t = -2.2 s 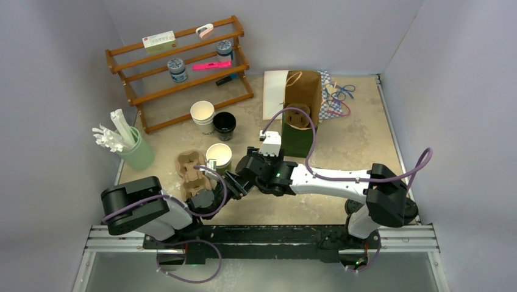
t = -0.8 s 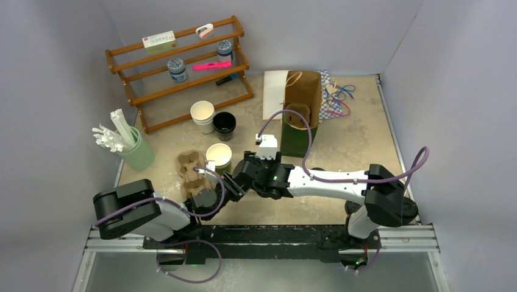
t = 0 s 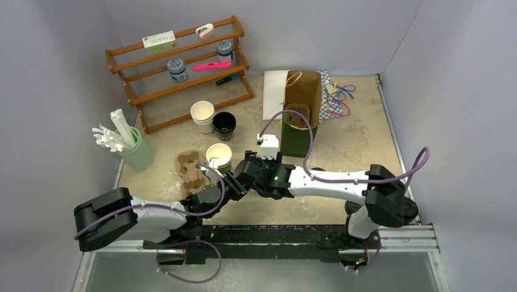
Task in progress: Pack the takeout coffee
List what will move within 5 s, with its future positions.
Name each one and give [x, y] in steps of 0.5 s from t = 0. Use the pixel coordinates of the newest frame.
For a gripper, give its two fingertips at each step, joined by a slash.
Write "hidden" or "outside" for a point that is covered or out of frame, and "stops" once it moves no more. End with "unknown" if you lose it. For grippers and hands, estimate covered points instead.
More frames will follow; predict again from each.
green coffee cup with black lid: hidden hidden hidden [271, 181] [273, 184] [279, 181] stops
robot's left gripper: [254, 179]/[257, 177] [255, 177]/[260, 175] [245, 180]/[257, 180] [238, 179]/[249, 181] [236, 181]/[248, 182] [238, 180]/[250, 183] [244, 180]/[254, 184] [260, 172]/[265, 175] [268, 171]/[271, 172] [271, 170]/[273, 171] [268, 166]/[270, 166]
robot's right gripper: [249, 169]/[267, 169] [253, 166]/[271, 167] [252, 169]/[269, 167] [260, 177]/[277, 170] [262, 183]/[277, 174] [260, 183]/[281, 170] [270, 175]/[288, 168] [297, 174]/[303, 173] [296, 176]/[299, 176] [295, 177]/[296, 177] [294, 177]/[295, 177]

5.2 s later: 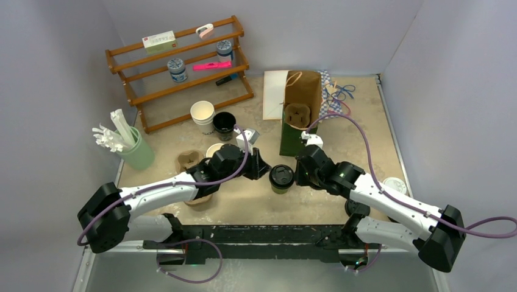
robot's left gripper: [268, 166]/[271, 167] [264, 168]/[266, 169] [272, 168]/[274, 168] [263, 167]/[264, 168] [260, 162]/[261, 162] [264, 167]/[266, 168] [268, 169]/[269, 169] stops
robot's right gripper: [294, 177]/[295, 177] [297, 173]/[298, 173] [301, 169]/[302, 169] [298, 186]/[300, 186] [300, 178]/[302, 178] [292, 188]/[297, 188] [290, 188]/[294, 188] [291, 186]/[296, 187] [292, 184]/[297, 185] [291, 184]/[295, 185] [297, 197]/[301, 198]

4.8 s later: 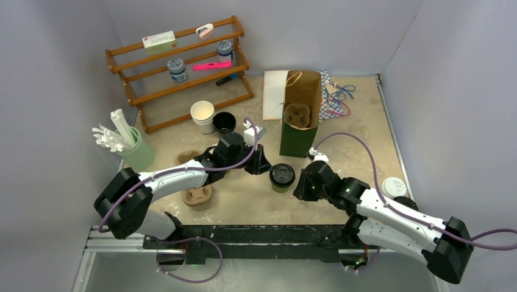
robot's left gripper: [270, 167]/[272, 168] [264, 165]/[266, 166] [266, 167]/[269, 168] [268, 170]/[271, 172] [270, 171]/[271, 172] [270, 170]/[272, 171] [266, 165]/[269, 167] [260, 158]/[267, 162] [248, 158]/[255, 162] stops
robot's right gripper: [294, 193]/[298, 193] [296, 183]/[300, 183] [294, 179]/[299, 180] [293, 178]/[297, 179] [294, 177]/[297, 177] [293, 176]/[295, 176] [297, 174]/[303, 175] [285, 171]/[306, 165] [273, 175]/[293, 162] stops

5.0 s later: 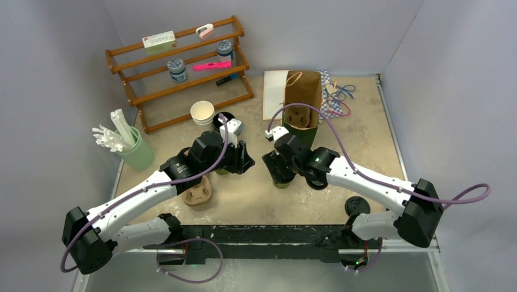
green coffee cup with black lid: [283, 173] [282, 173] [282, 170] [283, 169] [284, 167] [284, 164] [298, 130] [312, 107] hidden [297, 113] [298, 126]
green paper bag: [301, 114] [301, 114] [301, 114] [301, 114] [301, 114] [301, 114] [301, 114] [300, 114] [299, 114] [291, 127] [285, 148]
brown pulp cup carrier: [298, 116] [298, 116] [298, 116] [298, 116] [298, 116] [298, 116] [298, 116] [298, 116] [298, 116] [291, 124] [284, 151]
robot's left gripper: [247, 158]/[254, 162] [247, 157]/[253, 161] [263, 154]/[270, 159] [271, 162]/[273, 167] [271, 164]/[272, 172] [262, 160]/[273, 166] [267, 134]/[281, 140] [281, 97]/[297, 103] [276, 95]/[288, 99] [279, 102]/[280, 102] [268, 129]/[280, 131]
robot's right gripper: [273, 174]/[290, 163] [274, 172]/[290, 163] [275, 166]/[292, 159] [279, 165]/[296, 159] [279, 165]/[296, 160] [280, 164]/[298, 159] [300, 125]/[321, 123] [308, 100]/[332, 99] [300, 95]/[324, 95] [292, 99]/[314, 98] [292, 118]/[313, 115]

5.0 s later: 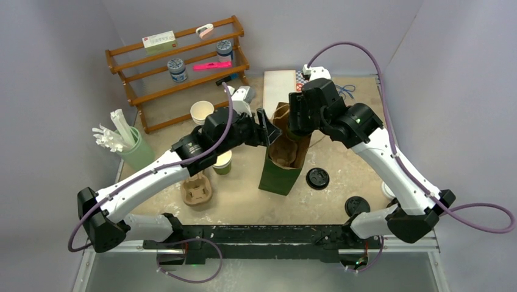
green coffee cup with black lid: [298, 127] [297, 127] [297, 126] [293, 124] [282, 126] [273, 139] [283, 132] hidden hidden hidden hidden
green paper bag: [284, 149] [284, 149] [283, 149] [280, 150] [273, 152] [276, 153] [288, 159] [286, 147] [283, 133] [285, 140] [287, 149]
brown pulp cup carrier: [284, 153] [283, 153] [282, 153] [280, 153] [275, 156] [281, 163] [288, 161] hidden hidden hidden [285, 168]
robot's left gripper: [267, 129]/[280, 131] [251, 95]/[261, 97] [269, 102]/[279, 106] [273, 116]/[278, 118] [258, 126]/[258, 126] [253, 123]/[254, 123] [261, 130]/[262, 129] [258, 120]/[258, 120] [261, 109]/[262, 109] [269, 120]/[270, 120] [271, 125]/[272, 125]
robot's right gripper: [292, 118]/[313, 116] [292, 118]/[313, 116] [294, 117]/[315, 115] [287, 112]/[308, 110] [276, 107]/[297, 103] [265, 129]/[286, 123] [272, 116]/[294, 111] [276, 128]/[297, 123] [277, 143]/[297, 138] stops

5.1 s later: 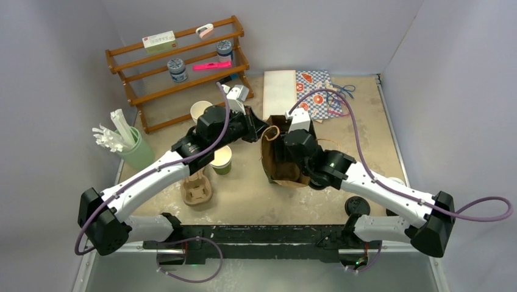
green paper bag: [288, 151] [287, 151] [286, 148] [284, 144] [281, 140] [280, 137] [280, 136] [281, 135] [281, 135] [283, 137] [282, 140]
robot's left gripper: [271, 126]/[272, 126] [274, 124]/[275, 124] [280, 122]/[281, 122] [274, 115]/[274, 115] [269, 114]/[269, 114] [268, 109]/[268, 110] [269, 109]/[270, 109] [269, 108]/[270, 108] [270, 108]/[270, 108] [269, 109]/[270, 109] [269, 113]/[269, 113]
robot's right gripper: [277, 145]/[295, 141] [275, 151]/[293, 144] [274, 150]/[291, 142] [276, 153]/[293, 143] [273, 155]/[289, 145] [273, 155]/[288, 145] [272, 154]/[288, 145] [271, 151]/[286, 143] [270, 150]/[286, 142] [271, 148]/[293, 138] [268, 145]/[289, 134]

